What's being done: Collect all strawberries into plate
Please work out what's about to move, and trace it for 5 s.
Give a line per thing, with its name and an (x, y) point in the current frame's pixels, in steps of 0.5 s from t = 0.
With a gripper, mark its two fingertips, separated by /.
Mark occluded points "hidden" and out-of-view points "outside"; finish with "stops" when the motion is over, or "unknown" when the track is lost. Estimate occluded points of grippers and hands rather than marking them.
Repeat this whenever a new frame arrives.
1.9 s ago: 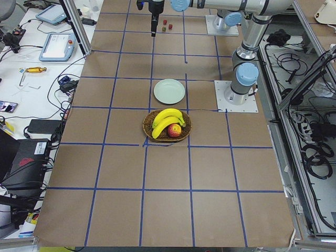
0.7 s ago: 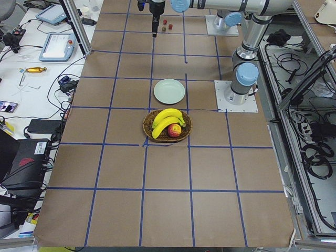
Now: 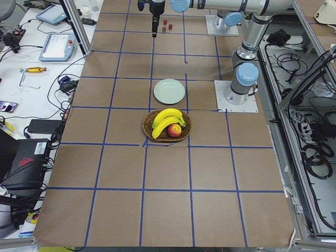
red strawberry: (165, 22) (165, 22) (165, 22) (165, 22) (165, 22) (165, 22) (165, 22) (165, 23) (163, 31) (162, 40) (161, 50)
robot's right gripper: outside outside outside (165, 14)/(164, 7) (167, 22)/(165, 16) (167, 24)/(165, 18) (167, 25)/(166, 21) (166, 24)/(166, 22) (159, 23)/(158, 20) (160, 37)/(160, 34) (163, 55)/(163, 52)

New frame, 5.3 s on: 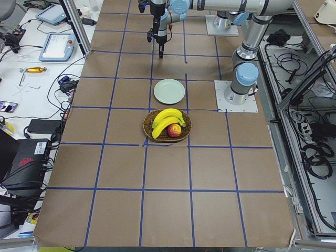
strawberry with green top: hidden hidden hidden (164, 28) (164, 28) (163, 28) (162, 28) (161, 33) (162, 44) (165, 56) (165, 60)
robot's right gripper: (162, 58)/(163, 55) (160, 55)/(161, 47) (159, 39)/(159, 32) (161, 32)/(160, 25) (166, 33)/(164, 26) (167, 33)/(166, 28) (166, 31)/(165, 29) (161, 33)/(161, 31) (164, 47)/(164, 44) (166, 59)/(167, 56) (167, 63)/(168, 60)

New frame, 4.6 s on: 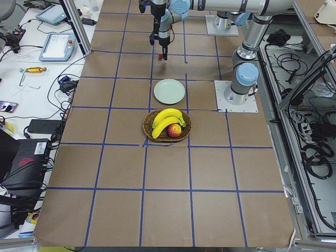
red strawberry: (170, 26) hidden hidden hidden (170, 26) (170, 26) (170, 26) (170, 26) (169, 26) (167, 31) (163, 37)
robot's right gripper: (167, 60)/(167, 57) (167, 64)/(167, 61) (166, 64)/(166, 60) (163, 53)/(163, 45) (165, 37)/(164, 29) (169, 30)/(167, 22) (170, 27)/(168, 21) (172, 29)/(170, 23) (171, 29)/(171, 26) (166, 29)/(166, 27) (163, 39)/(164, 36)

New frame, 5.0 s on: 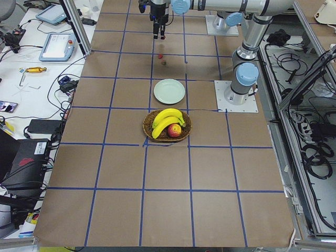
red strawberry: (163, 37) (165, 47) (168, 57) (170, 66) (168, 69) stops
robot's left gripper: (156, 39)/(157, 30) (156, 39)/(157, 30) (156, 39)/(157, 30) (156, 39)/(157, 30) (156, 39)/(157, 30) (156, 39)/(157, 30) (156, 40)/(157, 31) (158, 42)/(159, 33) (158, 42)/(159, 33) (159, 47)/(160, 37) (158, 53)/(159, 44)
robot's right gripper: (163, 39)/(164, 36) (165, 52)/(166, 50) (170, 61)/(171, 59) (170, 68)/(171, 65) (169, 70)/(169, 67) (169, 65)/(171, 58) (165, 42)/(167, 35) (161, 18)/(162, 11) outside outside outside

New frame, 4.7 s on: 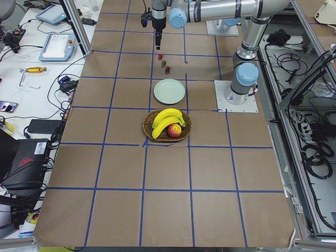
red strawberry: (167, 69) (167, 69) (167, 69) (167, 69) (165, 68) (164, 68) (168, 78) (172, 88) (176, 98) stops
robot's left gripper: (158, 50)/(159, 40) (158, 57)/(159, 47) (163, 67)/(164, 59) (166, 74)/(166, 66) (168, 73)/(168, 68) (165, 70)/(165, 67) (163, 77)/(163, 74) (167, 89)/(168, 85) (166, 90)/(168, 80) (161, 70)/(162, 62) (161, 65)/(161, 57)

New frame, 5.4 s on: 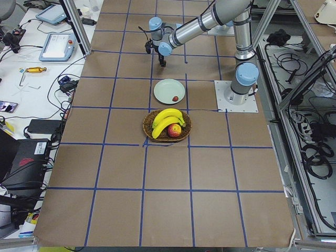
strawberry with green top: (164, 63) (164, 63) (163, 65) (166, 78) (168, 84) (169, 87) stops
robot's left gripper: (163, 66)/(163, 59) (164, 65)/(163, 62) (163, 67)/(163, 63) (165, 80)/(165, 76) (170, 90)/(170, 86) (163, 81)/(163, 71) (159, 64)/(159, 56) (159, 59)/(157, 51) (161, 61)/(159, 54) (161, 59)/(160, 56) (160, 59)/(160, 57)

